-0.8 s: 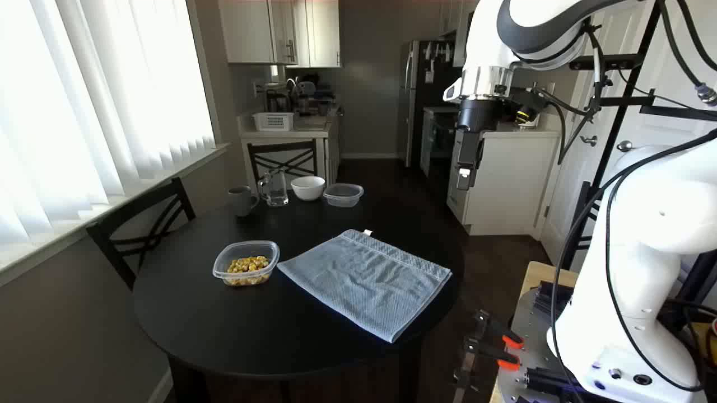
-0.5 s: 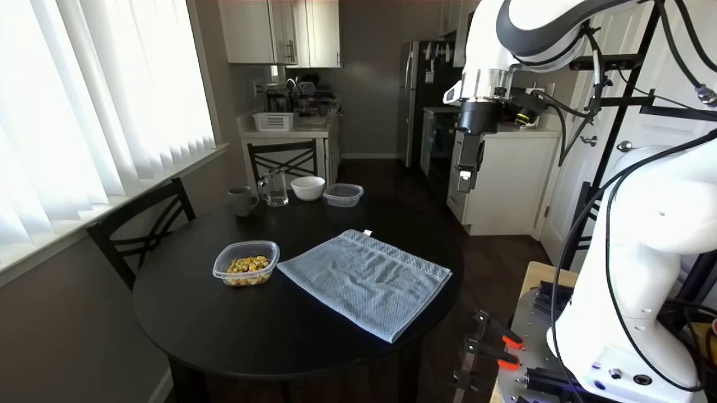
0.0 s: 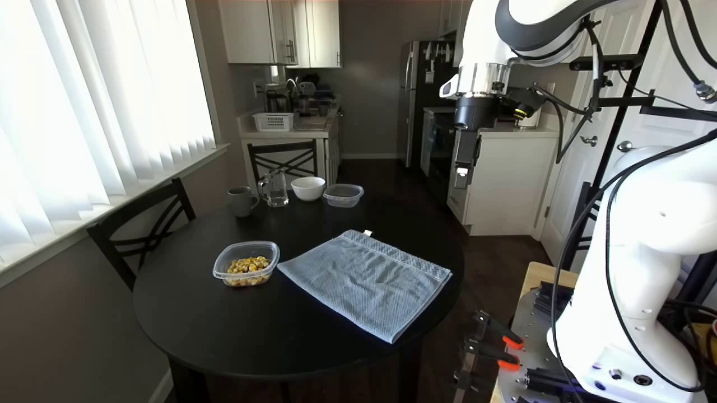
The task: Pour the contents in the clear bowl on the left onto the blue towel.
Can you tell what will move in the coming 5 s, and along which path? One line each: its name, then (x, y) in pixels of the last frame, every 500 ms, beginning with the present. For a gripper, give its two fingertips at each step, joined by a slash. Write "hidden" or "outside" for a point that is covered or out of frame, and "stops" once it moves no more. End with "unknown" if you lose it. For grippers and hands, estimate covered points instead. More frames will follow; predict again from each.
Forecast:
gripper: (466, 184)/(460, 189) (407, 162)/(394, 176) (324, 163)/(286, 167) (300, 167)/(258, 169) (284, 166)/(240, 164) (279, 203)/(241, 200) (284, 224)/(254, 218) (291, 238)/(264, 233) (296, 250)/(270, 247) (300, 253)/(274, 252) (287, 259)/(267, 260)

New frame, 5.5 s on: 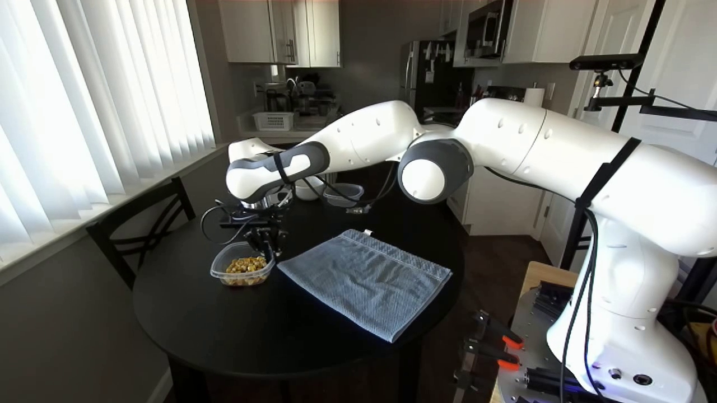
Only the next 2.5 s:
clear plastic bowl: (243, 264) (239, 257) (263, 238) (296, 218) (333, 205) (354, 189)
yellow snack pieces: (244, 271) (241, 265) (264, 246) (297, 226) (323, 236) (314, 275)
gripper: (278, 261)/(271, 261) (267, 251)/(264, 251) (265, 213)/(263, 213) (303, 199)/(301, 200) (332, 183)/(331, 185) (352, 165)/(351, 167)

